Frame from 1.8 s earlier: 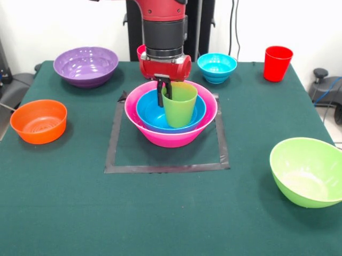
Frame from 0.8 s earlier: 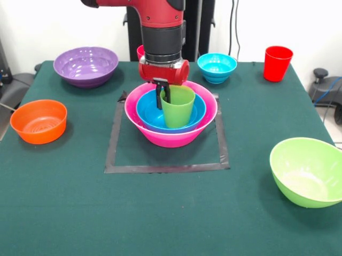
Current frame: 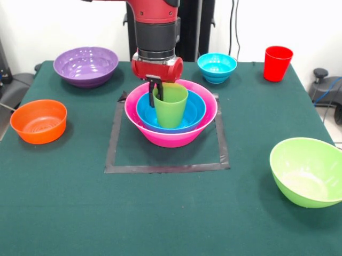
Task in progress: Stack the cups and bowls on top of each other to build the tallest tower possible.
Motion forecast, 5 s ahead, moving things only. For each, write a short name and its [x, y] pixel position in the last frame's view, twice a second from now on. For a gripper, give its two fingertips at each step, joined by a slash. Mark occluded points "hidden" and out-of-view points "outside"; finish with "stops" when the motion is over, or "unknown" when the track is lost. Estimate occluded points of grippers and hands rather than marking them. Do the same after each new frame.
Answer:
green cup: [170, 105] [175, 102] [172, 104] [164, 110] stops
gripper: [158, 107]/[158, 107] [161, 104]/[161, 104] [162, 101]/[162, 101] [164, 101]/[147, 97] [155, 91]/[139, 87] [149, 56]/[134, 51] [110, 34]/[97, 28] [103, 57]/[88, 52] [121, 71]/[106, 68] [112, 58]/[97, 54] [120, 61]/[105, 57]

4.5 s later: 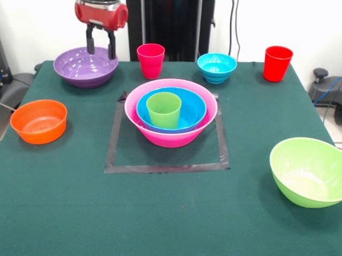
purple bowl: [86, 67] [86, 67] [86, 67] [86, 67] [86, 67] [86, 67] [86, 67] [84, 66] [84, 66] [82, 66] [74, 65]
gripper: [111, 58]/[96, 54] [121, 62]/[106, 57] [139, 71]/[124, 68] [129, 68]/[114, 64] [123, 67]/[108, 62] [121, 77]/[107, 73] [116, 78]/[102, 73] [114, 76]/[100, 71] [115, 78]/[102, 74] [112, 76]/[102, 73] [103, 74]/[101, 73]

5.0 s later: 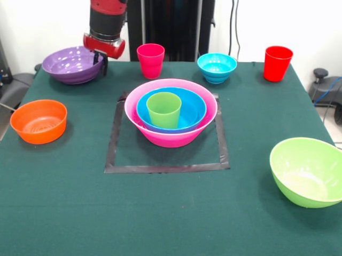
purple bowl: [74, 65] [69, 66] [68, 61] [78, 48] [102, 44] [130, 58] [142, 95] [124, 111] [125, 101] [141, 89] [146, 89]
gripper: [103, 74]/[101, 73] [98, 75]/[96, 74] [92, 65]/[92, 65] [101, 54]/[101, 54] [134, 49]/[134, 49] [165, 61]/[165, 61] [180, 106]/[180, 106] [162, 128]/[162, 128] [154, 120]/[154, 120] [179, 104]/[179, 104] [177, 110]/[177, 110]

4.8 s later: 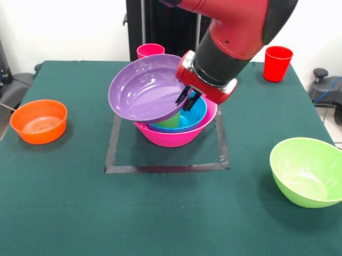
purple bowl: [150, 89] [140, 89] [145, 87] [159, 85] [155, 92] [148, 94] [156, 88] [160, 82] [159, 81] [159, 82] [158, 85]
gripper: [182, 108]/[182, 108] [170, 111]/[170, 111] [173, 107]/[173, 107] [190, 106]/[190, 106] [186, 112]/[186, 112] [176, 114]/[176, 114] [185, 107]/[185, 107] [189, 101]/[189, 101] [188, 100]/[188, 100] [188, 101]/[188, 101] [187, 106]/[187, 106]

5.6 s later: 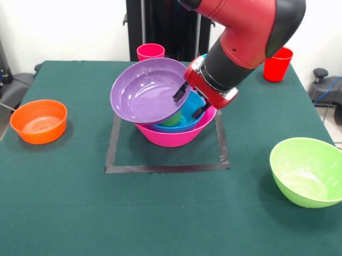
purple bowl: [151, 91] [157, 93] [161, 97] stops
gripper: [191, 115]/[178, 102] [202, 112]/[189, 99] [220, 95]/[207, 80] [241, 78]/[227, 62] [243, 75]/[226, 59] [201, 81]/[185, 68] [201, 31]/[187, 21] outside [149, 12]/[143, 5] [183, 22]/[173, 15] [222, 21]/[208, 12]

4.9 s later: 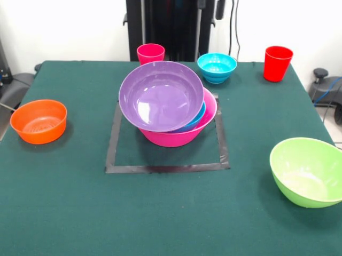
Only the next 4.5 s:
gripper: [219, 18]/[205, 9] [226, 60]/[210, 50] [207, 102]/[190, 89] [175, 73]/[158, 56] [176, 41]/[154, 25] [119, 62]/[94, 49] [27, 66]/[0, 55] [1, 88]/outside [16, 113]/outside [46, 108]/[26, 99]

